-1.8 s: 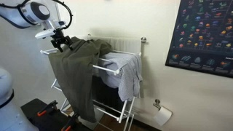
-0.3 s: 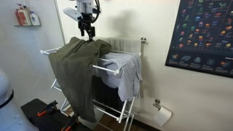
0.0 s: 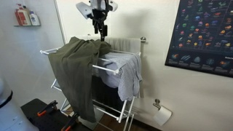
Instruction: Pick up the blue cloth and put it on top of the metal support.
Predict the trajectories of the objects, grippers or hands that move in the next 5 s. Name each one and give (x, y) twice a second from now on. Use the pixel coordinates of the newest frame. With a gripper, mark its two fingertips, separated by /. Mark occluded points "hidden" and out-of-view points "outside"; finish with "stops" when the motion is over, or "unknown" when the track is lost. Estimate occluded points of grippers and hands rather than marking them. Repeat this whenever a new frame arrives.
blue checked shirt: (121, 73) (121, 73) (121, 73) (121, 73) (121, 73) (121, 73) (121, 72) (121, 72) (121, 69) (121, 56) (120, 38)
gripper: (103, 41)/(97, 34) (118, 52)/(115, 42) (122, 71)/(125, 58) (122, 82)/(128, 70) (122, 88)/(130, 77) (118, 90)/(127, 79) (121, 85)/(126, 79) (125, 82)/(127, 80) (128, 72)/(128, 72) (131, 41)/(131, 41) (124, 9)/(124, 8)

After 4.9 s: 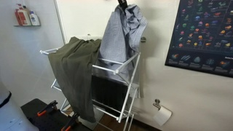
blue checked shirt: (122, 41) (116, 29) (108, 21) (94, 22) (81, 26) (72, 31) (65, 37) (60, 44) (56, 50) (60, 53) (72, 55)
gripper: (127, 15)/(127, 14) outside outside outside outside outside outside outside (26, 5)/(25, 4) (41, 10)/(40, 9) (66, 15)/(65, 14)

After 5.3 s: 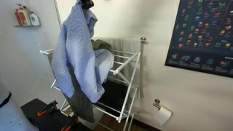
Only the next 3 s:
blue checked shirt: (80, 55) (96, 51) (104, 53) (105, 58) (106, 63) (106, 66) (106, 66)
gripper: (80, 14)/(80, 13) (107, 8)/(107, 7) (122, 15)/(122, 14) (121, 28)/(121, 27) (127, 33)/(126, 32) (128, 46)/(125, 43) (128, 40)/(122, 34)

